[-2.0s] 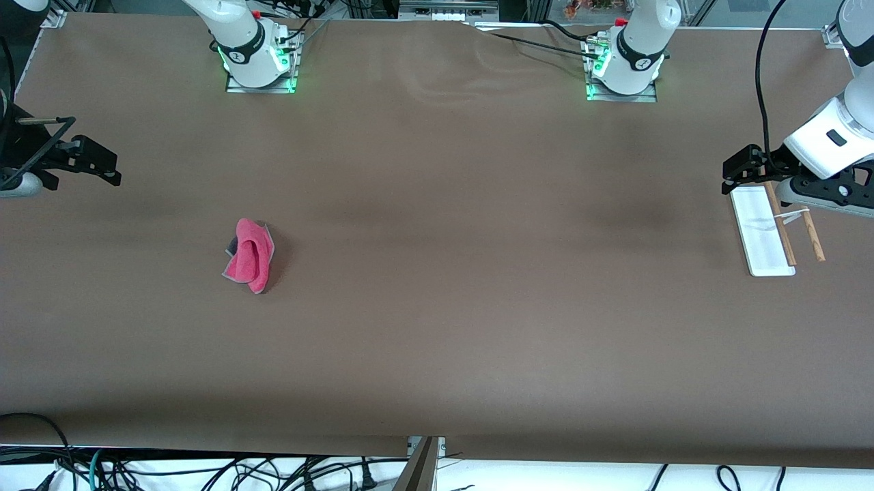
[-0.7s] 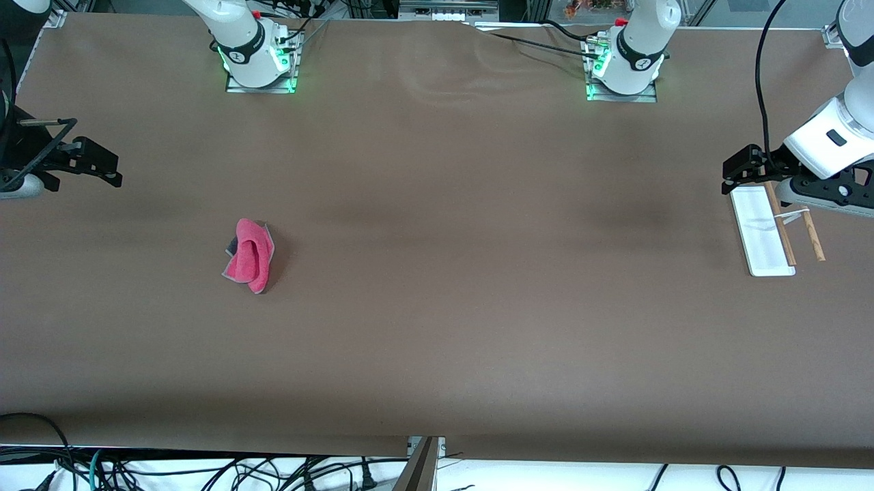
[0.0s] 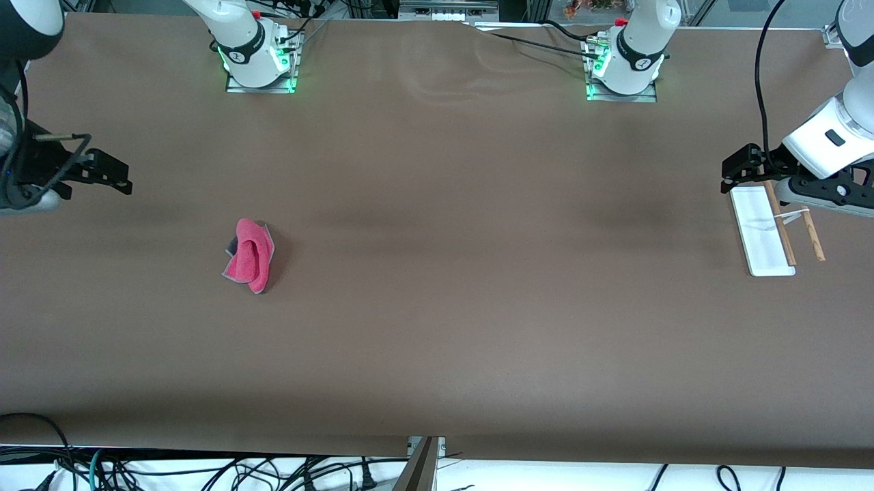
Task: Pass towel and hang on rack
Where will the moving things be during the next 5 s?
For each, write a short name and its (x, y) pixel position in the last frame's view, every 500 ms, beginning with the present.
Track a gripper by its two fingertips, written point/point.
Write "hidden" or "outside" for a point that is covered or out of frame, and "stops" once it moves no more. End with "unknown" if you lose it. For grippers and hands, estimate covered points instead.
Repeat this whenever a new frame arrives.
pink and grey towel: (250, 255) (250, 255) (250, 255) (250, 255) (250, 255) (250, 255) (250, 255) (250, 257) (258, 279) (289, 272) (344, 249)
robot's left gripper: (724, 188)/(777, 199) (723, 187)/(777, 198) (725, 185)/(778, 196) (724, 181)/(776, 192) (733, 171)/(786, 181) (737, 181)/(790, 191) (735, 184)/(788, 194) (731, 188)/(782, 198) (723, 200)/(773, 212) (704, 203)/(751, 220) (693, 205)/(738, 223)
robot's right gripper: (72, 193)/(127, 189) (118, 228)/(167, 222) (163, 269)/(205, 267) (193, 274)/(232, 278) (208, 273)/(244, 276) (217, 273)/(247, 276) (224, 273)/(250, 275) (231, 279)/(236, 279) (224, 275)/(226, 275) (257, 257)/(258, 257) (318, 231)/(319, 231)

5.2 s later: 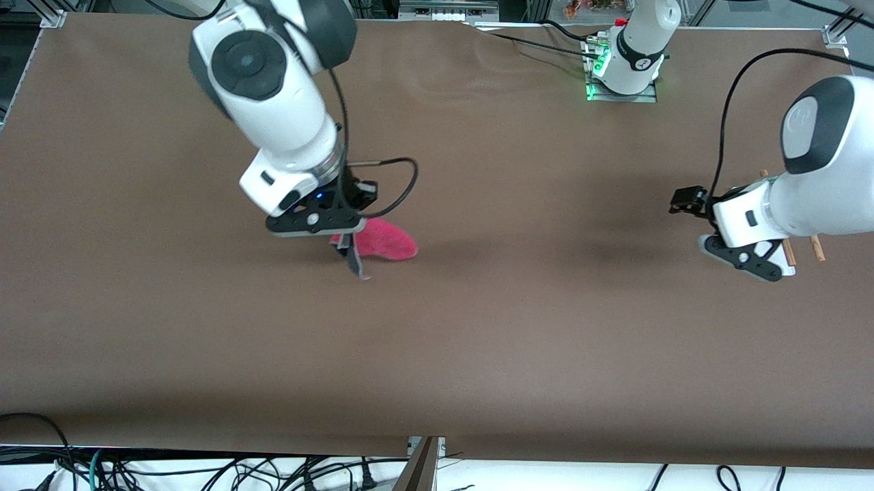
pink and grey towel: (373, 243) (430, 210) (465, 191) (481, 182) (493, 176) (497, 176) (496, 177) (492, 178) (488, 179) (487, 204) (512, 230)
robot's left gripper: (673, 208)/(713, 228) (600, 217)/(617, 251) (532, 212)/(533, 256) (518, 204)/(508, 246) (503, 186)/(490, 224) (542, 187)/(528, 226) (519, 168)/(503, 203) (510, 173)/(498, 203) (498, 184)/(496, 189) (499, 190)/(499, 191) (522, 201)/(522, 202)
robot's right gripper: (349, 215)/(350, 215) (413, 185)/(414, 185) (472, 150)/(473, 150) (489, 140)/(490, 140) (492, 138)/(492, 138) (493, 139)/(494, 138) (493, 139)/(494, 139) (493, 139)/(494, 139) (493, 139)/(494, 139) (491, 141)/(495, 140) (470, 150)/(505, 137)

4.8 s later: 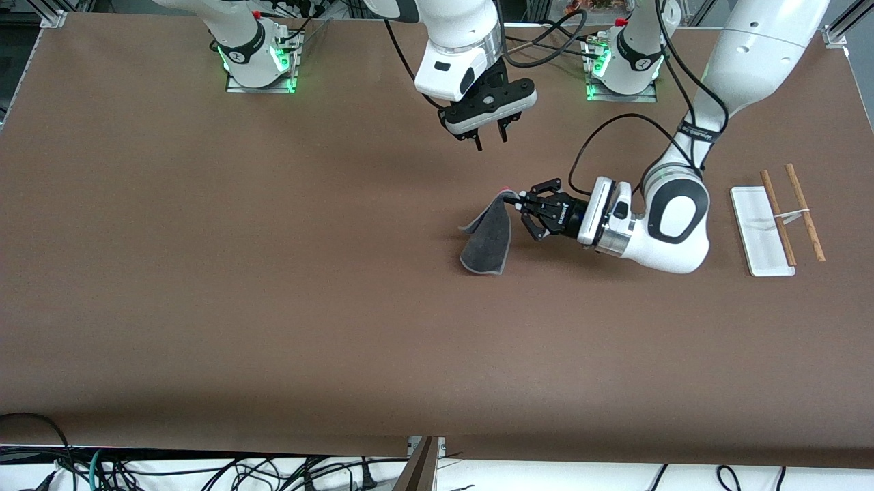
pink and grey towel: (488, 236) (545, 221) (645, 217) (747, 214) (777, 214) (785, 215) (782, 215) stops
robot's left gripper: (505, 196)/(504, 197) (566, 204)/(565, 205) (684, 205)/(684, 206) (806, 186)/(806, 186) (856, 203)/(857, 204) (851, 215)/(851, 215) (842, 215)/(848, 225) (853, 208)/(872, 240) (849, 208)/outside (764, 225)/(799, 254) (721, 192)/(770, 202)
robot's right gripper: (481, 146)/(501, 138) (438, 161)/(487, 145) (326, 214)/(382, 205) (193, 249)/(253, 247) (60, 222)/(122, 223) (55, 184)/(113, 187) (51, 173)/(109, 176) (55, 170)/(114, 172) (65, 171)/(124, 171) stops

